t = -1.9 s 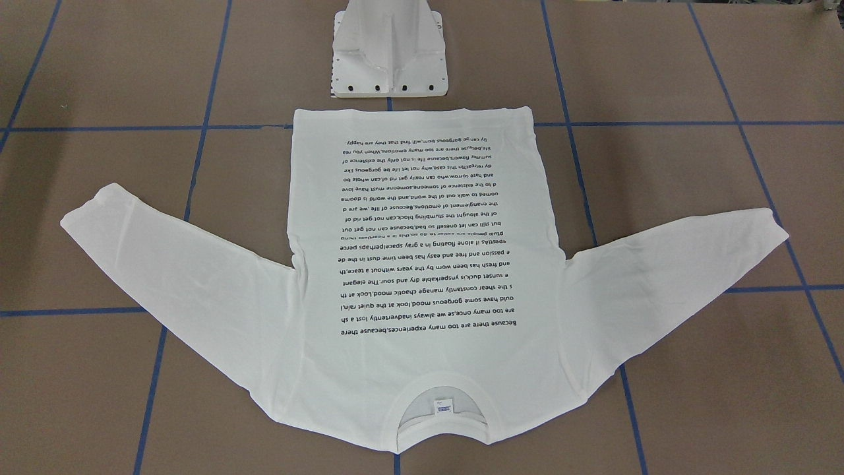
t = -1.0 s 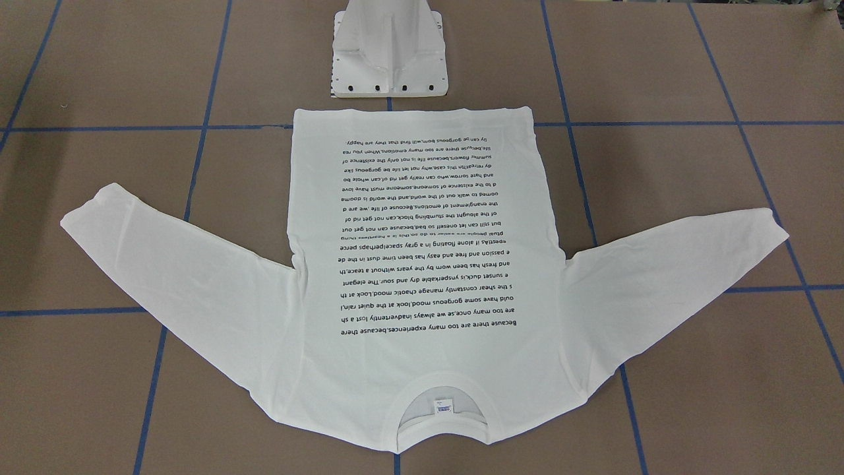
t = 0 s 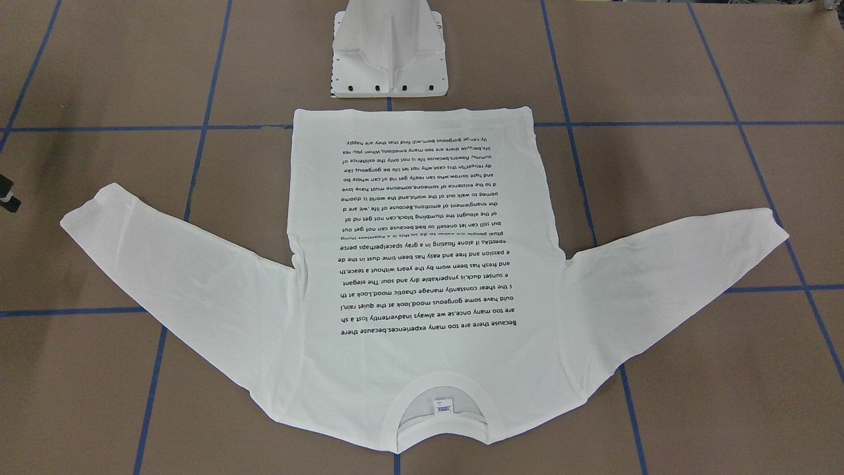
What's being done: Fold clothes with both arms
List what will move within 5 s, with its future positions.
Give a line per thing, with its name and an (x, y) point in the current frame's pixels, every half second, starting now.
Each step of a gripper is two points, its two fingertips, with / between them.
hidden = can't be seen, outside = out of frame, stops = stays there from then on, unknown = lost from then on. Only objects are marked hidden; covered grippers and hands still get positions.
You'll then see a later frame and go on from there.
white long-sleeved shirt with black text: (423, 285) (423, 285) (423, 285) (423, 285) (423, 285) (423, 285) (425, 285) (432, 286) (439, 287) (446, 287) (453, 287)
robot's right gripper: (16, 209)/outside (80, 207)/(33, 210) (92, 209)/(46, 212) (98, 213)/(56, 215) (100, 212)/(66, 214) (95, 213)/(84, 214) (94, 212)/(91, 212) (109, 210)/(106, 211) (207, 220)/(204, 221) (390, 249)/(386, 251) (499, 245)/(496, 247)

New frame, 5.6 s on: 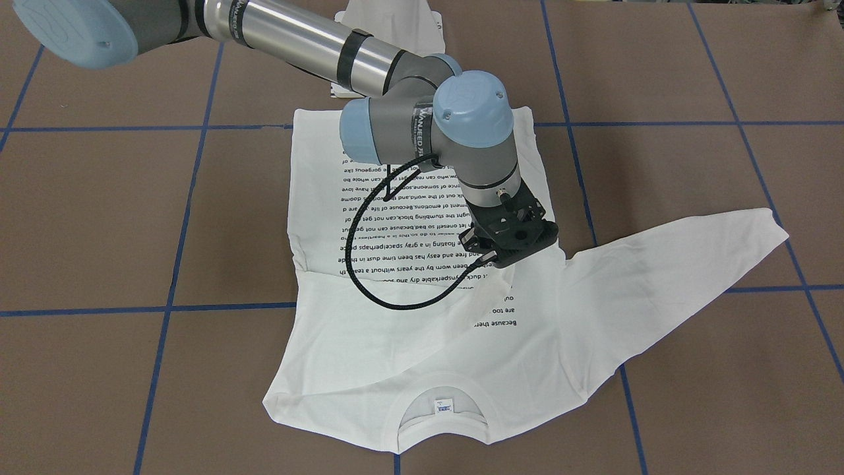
robot's left gripper: outside outside outside outside outside outside outside/(843, 229) (819, 211)/(787, 219) (781, 205)/(751, 217) (770, 205)/(740, 215) (770, 208)/(742, 217)
robot's right gripper: (509, 252)/(506, 253) (532, 254)/(529, 256) (548, 249)/(545, 251) (550, 248)/(546, 251) (586, 227)/(550, 246) (572, 223)/(517, 239) (444, 248)/(386, 254) (279, 255)/(218, 262) (184, 240)/(121, 250) (174, 232)/(111, 244) (175, 229)/(111, 240)

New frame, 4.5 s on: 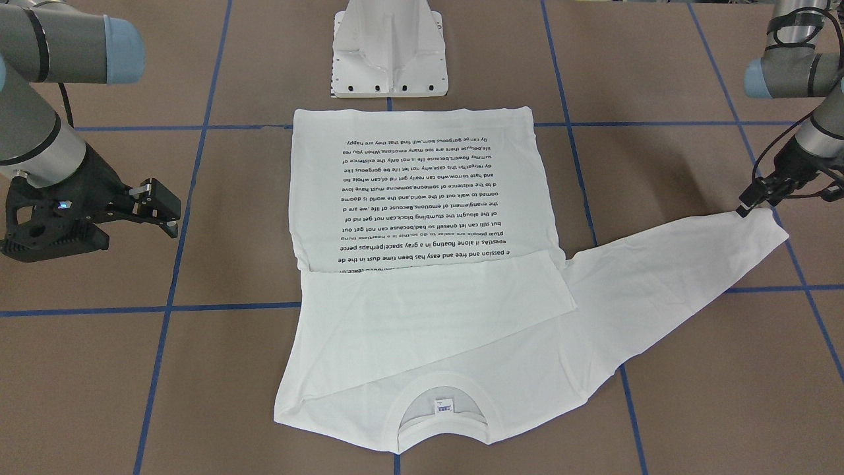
white long-sleeved shirt with black text: (464, 286) (464, 286) (464, 286) (464, 286) (464, 286) (465, 286) (464, 287) (460, 287) (451, 287) (439, 286) (432, 285)
robot's left gripper: (769, 205)/(740, 215) (770, 208)/(742, 217) (767, 211)/(744, 218) (766, 212)/(745, 218) (765, 213)/(746, 219) (758, 217)/(755, 218) (766, 229)/(765, 229) (733, 260)/(732, 261) (621, 264)/(619, 264) (464, 227)/(462, 227) (413, 205)/(411, 205)
robot's right gripper: (174, 233)/(111, 244) (175, 229)/(111, 240) (173, 228)/(110, 239) (172, 228)/(109, 239) (174, 229)/(111, 240) (174, 229)/(111, 240) (169, 229)/(106, 239) (148, 230)/(85, 237) (116, 224)/(54, 230) (102, 223)/(39, 228) (100, 223)/(38, 228)

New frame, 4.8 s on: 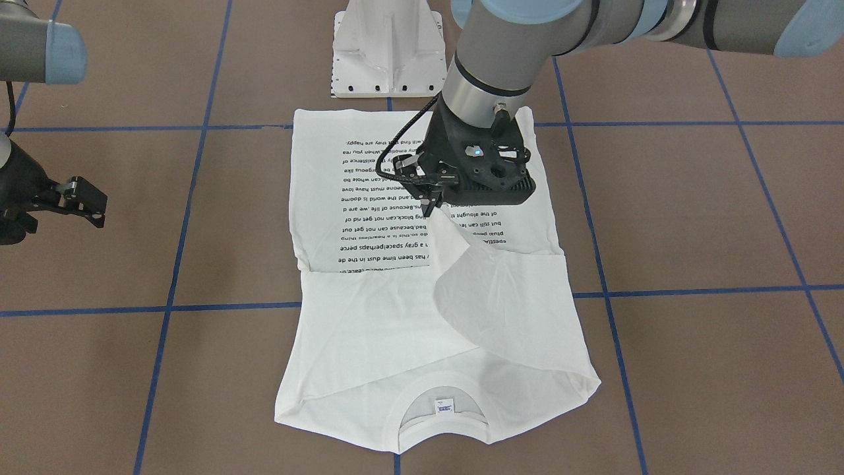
robot's left gripper: (430, 214)/(429, 214) (395, 196)/(393, 196) (372, 229)/(370, 229) (338, 237)/(335, 237) (360, 240)/(321, 238) (420, 236)/(371, 231) (495, 197)/(447, 190) (556, 167)/(508, 162) (566, 163)/(518, 158) stops
robot's right gripper: (101, 223)/(38, 228) (99, 224)/(37, 228) (100, 226)/(38, 231) (100, 228)/(38, 232) (102, 228)/(40, 232) (120, 228)/(60, 231) (202, 186)/(151, 187) (287, 134)/(242, 132) (308, 108)/(266, 108) (315, 113)/(277, 112) (313, 117)/(280, 116)

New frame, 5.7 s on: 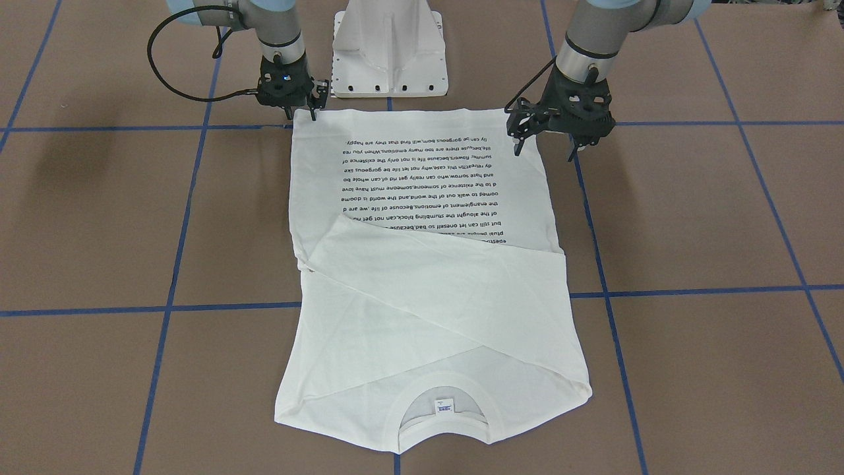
robot's left gripper: (565, 160)/(517, 155) (564, 161)/(517, 155) (567, 161)/(519, 156) (583, 148)/(538, 147) (562, 116)/(525, 119) (536, 104)/(505, 109) (535, 110)/(508, 116) (535, 114)/(512, 120) (529, 115)/(514, 118) (517, 110)/(516, 111) (518, 99)/(516, 99)
robot's right gripper: (313, 119)/(291, 118) (311, 121)/(292, 120) (304, 119)/(302, 119) (307, 115)/(306, 115) (308, 117)/(306, 117) (307, 116)/(306, 116) (307, 116)/(306, 116) (307, 116)/(306, 116) (307, 117)/(306, 117) (304, 119)/(303, 119) (289, 121)/(288, 121)

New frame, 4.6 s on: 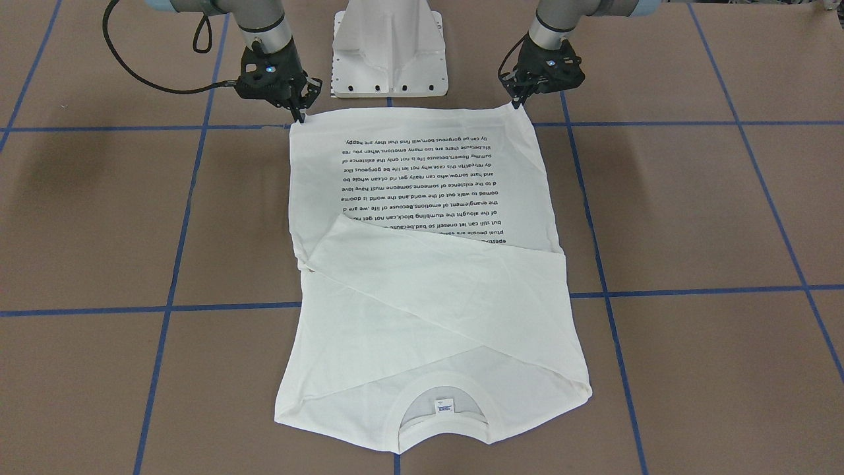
white long-sleeved shirt with black text: (431, 285) (430, 289) (429, 294) (429, 298) (431, 326) (432, 333) (434, 338) (435, 343) stops
robot's left gripper: (516, 108)/(515, 108) (520, 99)/(519, 99) (539, 117)/(538, 117) (563, 165)/(562, 165) (593, 241)/(591, 242) (598, 309)/(597, 310) (598, 348)/(596, 349) (598, 379)/(597, 379) (606, 398)/(605, 398) (603, 403)/(601, 404) (609, 403)/(598, 408)
robot's right gripper: (302, 121)/(300, 121) (285, 119)/(283, 119) (274, 118)/(272, 118) (278, 141)/(276, 141) (275, 222)/(273, 222) (288, 325)/(286, 324) (288, 374)/(286, 374) (284, 384)/(283, 383) (281, 389)/(279, 389) (287, 390)/(285, 389) (297, 392)/(280, 389)

